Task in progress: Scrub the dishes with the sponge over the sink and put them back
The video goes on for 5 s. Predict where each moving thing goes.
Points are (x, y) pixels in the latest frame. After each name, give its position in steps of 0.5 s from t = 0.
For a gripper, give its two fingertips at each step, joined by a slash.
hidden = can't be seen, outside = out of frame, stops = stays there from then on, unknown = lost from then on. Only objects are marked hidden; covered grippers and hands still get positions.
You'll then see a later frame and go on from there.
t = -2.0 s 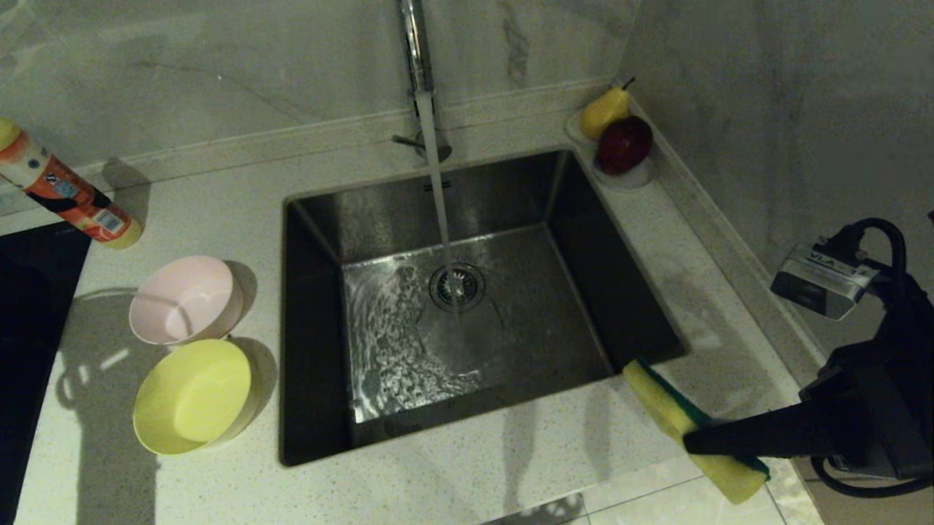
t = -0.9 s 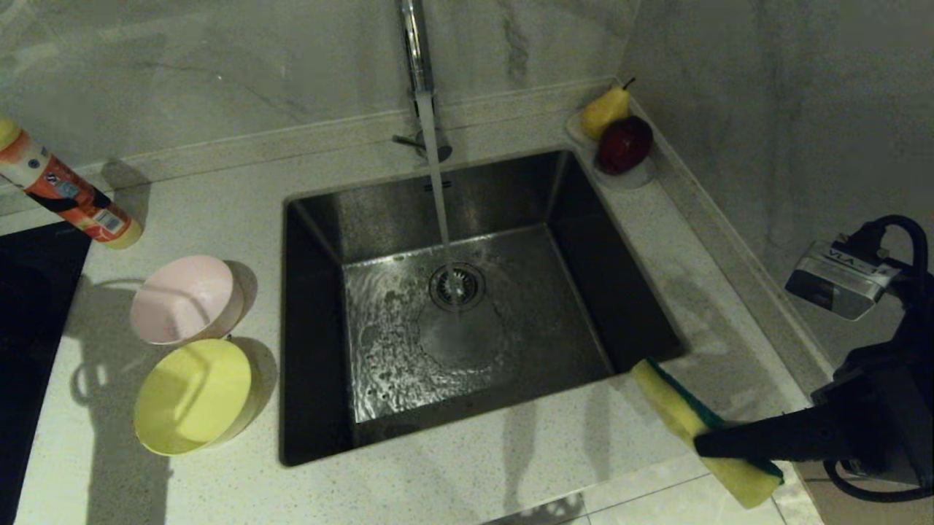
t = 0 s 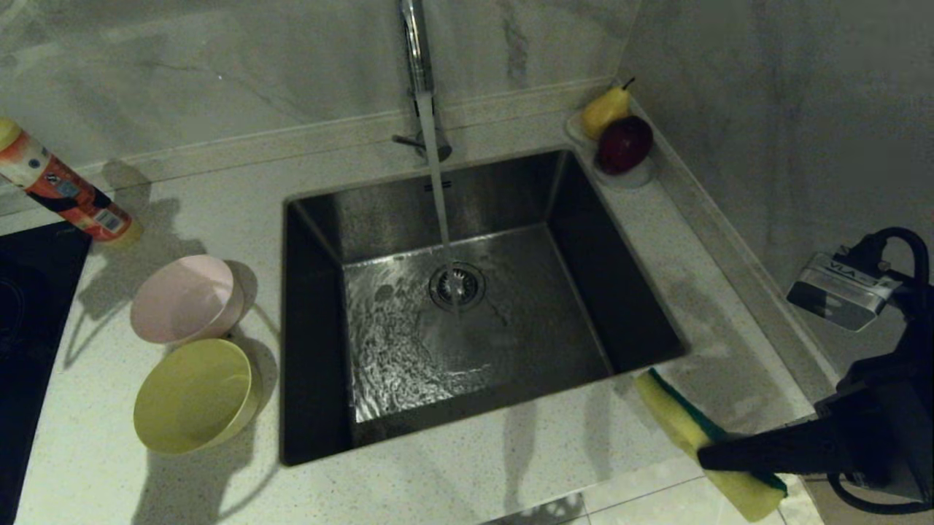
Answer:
pink bowl: (187, 302) (187, 302) (187, 302) (187, 302) (187, 302) (180, 303) (164, 298) (166, 249) (169, 200) (215, 182) (346, 223)
yellow and green sponge: (711, 445) (711, 438) (705, 434) (700, 431) (700, 427) (702, 424) (704, 425) (706, 429) (708, 433) (711, 438) (717, 442)
robot's left gripper: outside (38, 294)/(60, 280) (65, 328)/(129, 288) (84, 349)/(158, 301) (92, 361)/(168, 307) (101, 361)/(159, 320) (130, 342)/(132, 341) (80, 306)/(81, 305) (57, 230)/(58, 229) (188, 217)/(188, 216) (308, 249)/(309, 248)
robot's right gripper: (703, 463)/(703, 463) (704, 456)/(704, 456) (700, 455)/(700, 455) (692, 449)/(692, 449) (694, 444)/(694, 445) (696, 442)/(697, 442) (697, 443)/(698, 443) (704, 443)/(704, 443) (707, 450)/(707, 450) (704, 456)/(704, 456) (709, 460)/(709, 460)

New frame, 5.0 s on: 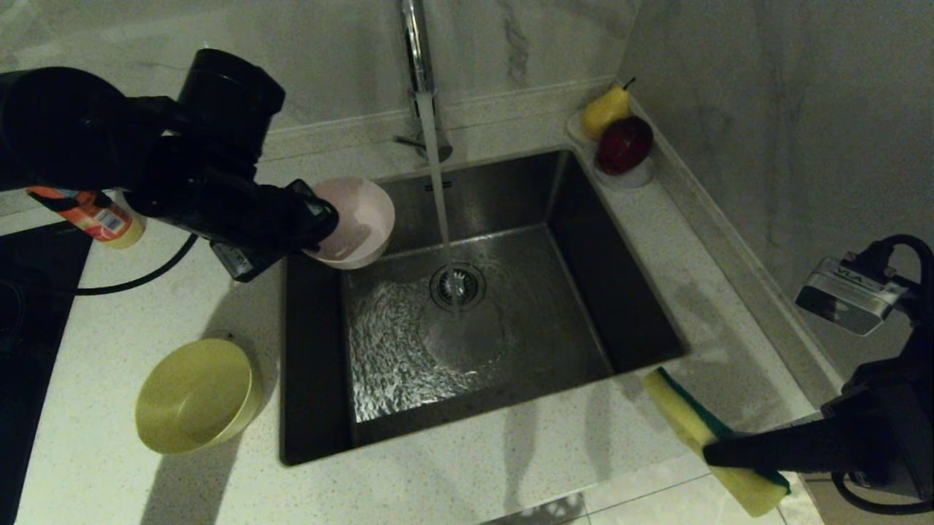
pink bowl: (346, 223) (389, 230) (432, 238) (431, 240) (402, 217) (358, 175) (321, 127) (284, 72) (248, 17) (278, 74) (335, 181)
yellow and green sponge: (717, 442) (720, 445) (724, 448) (726, 446) (728, 446) (730, 445) (730, 442) (727, 439) (725, 435) (697, 438) (650, 443)
robot's left gripper: (308, 249)/(309, 248) (380, 253)/(381, 252) (394, 258)/(394, 257) (398, 265)/(399, 265) (358, 241)/(358, 240) (304, 179)/(305, 178) (275, 148)/(276, 148) (230, 73)/(232, 73) outside (226, 93)/(228, 93) (325, 293)/(326, 293)
robot's right gripper: (709, 460)/(709, 460) (713, 467)/(713, 467) (715, 466)/(715, 466) (717, 462)/(717, 462) (720, 464)/(720, 464) (723, 458)/(723, 458) (724, 463)/(724, 463) (725, 461)/(724, 461) (717, 452)/(717, 452) (732, 455)/(732, 455) (782, 500)/(781, 500)

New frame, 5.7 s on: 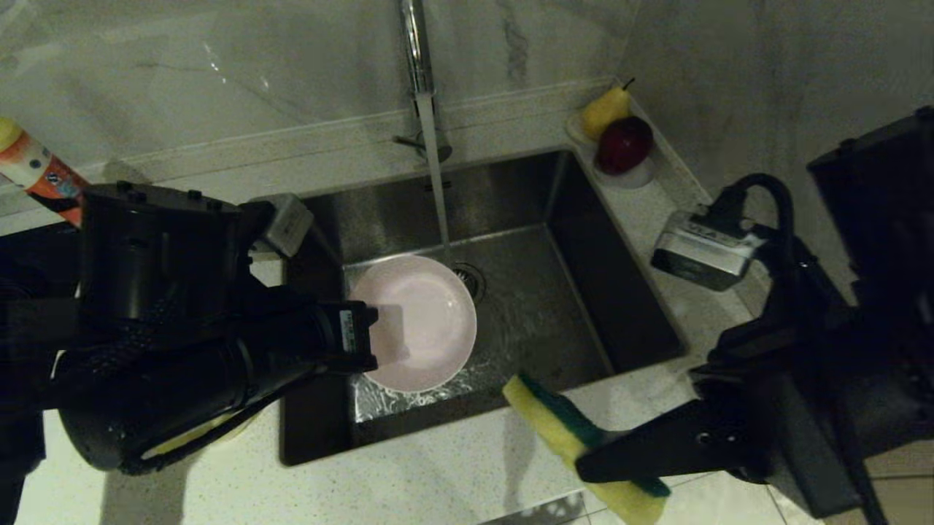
pink bowl: (412, 324) (421, 341) (417, 338) (409, 334) (410, 334) (409, 345) (405, 352) (405, 343) (404, 336) stops
yellow and green sponge: (587, 451) (482, 451) (439, 431) (438, 400) (442, 369) (431, 345) (436, 333) (443, 356) (422, 380) (403, 395) (432, 367)
robot's left gripper: (369, 312)/(370, 312) (377, 318)/(378, 318) (376, 322)/(378, 322) (363, 311)/(364, 311) (360, 306)/(361, 306) (363, 315)/(364, 316) (360, 324)/(362, 325) (358, 314)/(359, 315) (352, 300)/(354, 300) stops
robot's right gripper: (583, 477)/(583, 476) (467, 470)/(468, 469) (424, 457)/(426, 456) (439, 422)/(441, 422) (441, 387)/(443, 387) (423, 353)/(424, 353) (434, 339)/(436, 339) (443, 360)/(444, 360) (412, 418)/(414, 418) (392, 415)/(394, 415) (427, 385)/(428, 385)

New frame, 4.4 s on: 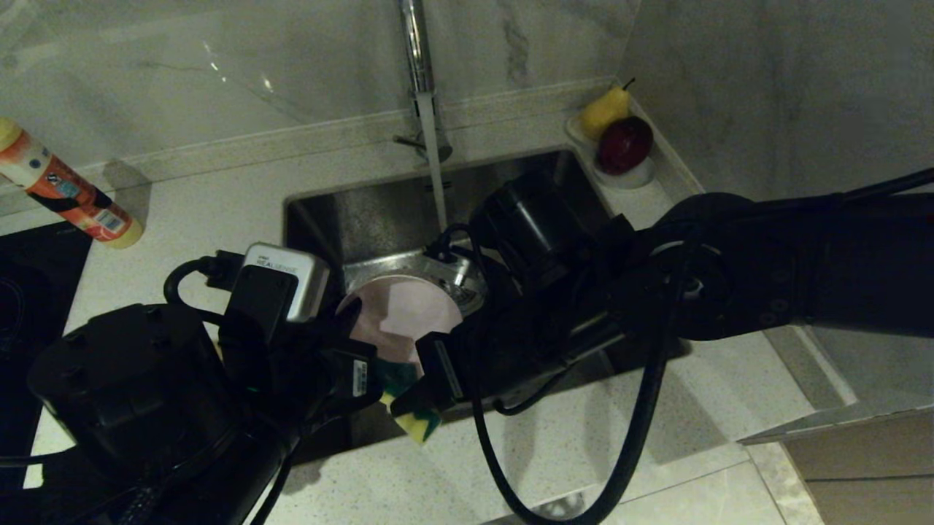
pink bowl: (401, 331) (401, 333) (397, 337) (391, 332) (384, 330) (377, 331) (371, 329) (366, 326) (359, 319) (360, 327) (374, 327)
yellow and green sponge: (401, 398) (427, 372) (434, 332) (415, 336) (409, 346) (411, 349) (398, 343) (380, 346) (385, 357) (415, 313) (484, 292)
robot's left gripper: (351, 303)/(353, 303) (350, 305)/(351, 306) (349, 310)/(350, 311) (348, 306)/(350, 306) (331, 296)/(332, 296) (326, 305)/(327, 305) (324, 307)/(325, 308) (319, 304)/(321, 304) (311, 296)/(312, 296) (310, 306)/(311, 306) (326, 307)/(327, 307)
robot's right gripper: (392, 417)/(394, 417) (419, 391)/(420, 391) (434, 342)/(435, 342) (413, 331)/(415, 331) (391, 409)/(392, 408) (410, 383)/(412, 383) (397, 331)/(399, 331) (372, 365)/(373, 365) (377, 383)/(378, 383) (421, 321)/(423, 321) (431, 307)/(433, 307)

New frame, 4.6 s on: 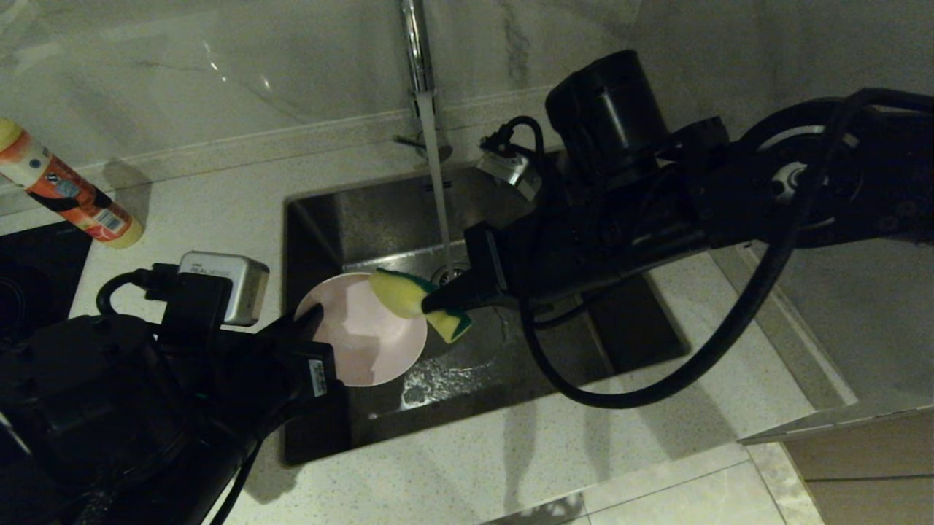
pink bowl: (360, 330) (377, 326) (394, 322) (414, 274) (423, 261) (424, 265) (399, 257) (359, 217) (321, 127) (296, 53) (287, 35)
yellow and green sponge: (422, 303) (499, 289) (576, 274) (629, 323) (641, 344) (643, 343) (672, 365) (690, 400) (668, 407) (644, 403) (637, 405)
robot's left gripper: (312, 309)/(313, 310) (328, 309)/(329, 309) (355, 322)/(356, 322) (380, 280)/(381, 280) (390, 278)/(391, 278) (392, 284)/(393, 284) (370, 280)/(371, 280) (317, 230)/(319, 230) (261, 119)/(262, 119) (238, 42)/(239, 42) outside
robot's right gripper: (423, 313)/(425, 313) (440, 304)/(441, 304) (565, 296)/(566, 296) (629, 359)/(629, 359) (636, 368)/(637, 368) (631, 367)/(632, 367) (666, 386)/(667, 386) (683, 423)/(683, 422) (660, 425)/(661, 424) (633, 423)/(634, 423) (629, 421)/(630, 421)

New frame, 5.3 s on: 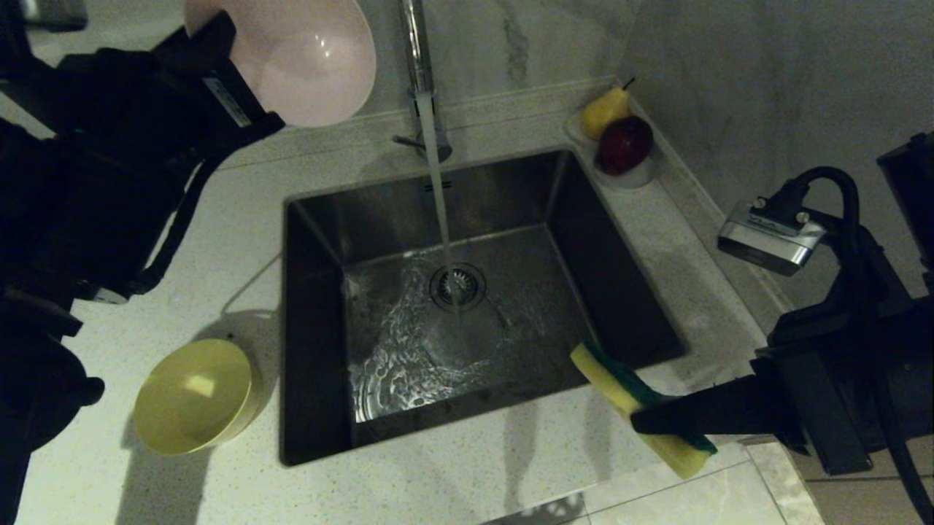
pink bowl: (287, 51) (302, 149) (273, 238) (170, 219) (120, 241) (114, 276) (111, 287) stops
yellow and green sponge: (642, 410) (661, 415) (696, 427) (707, 442) (699, 443) (701, 444) (707, 443) (712, 452) (716, 458) (719, 461) (719, 453)
robot's left gripper: (224, 27)/(225, 27) (255, 121)/(256, 121) (230, 259)/(231, 258) (126, 246)/(127, 245) (79, 275)/(80, 274) (76, 317)/(77, 316) (78, 327)/(79, 326) (50, 328)/(85, 294) outside/(48, 242) (24, 299)/(25, 298) (29, 399)/(30, 398)
robot's right gripper: (638, 430)/(638, 430) (656, 436)/(657, 436) (691, 444)/(692, 444) (701, 463)/(702, 462) (694, 462)/(695, 462) (694, 460)/(695, 460) (701, 464)/(701, 463) (706, 472)/(706, 472) (705, 477)/(706, 476) (711, 482)/(711, 481) (716, 473)/(716, 472)

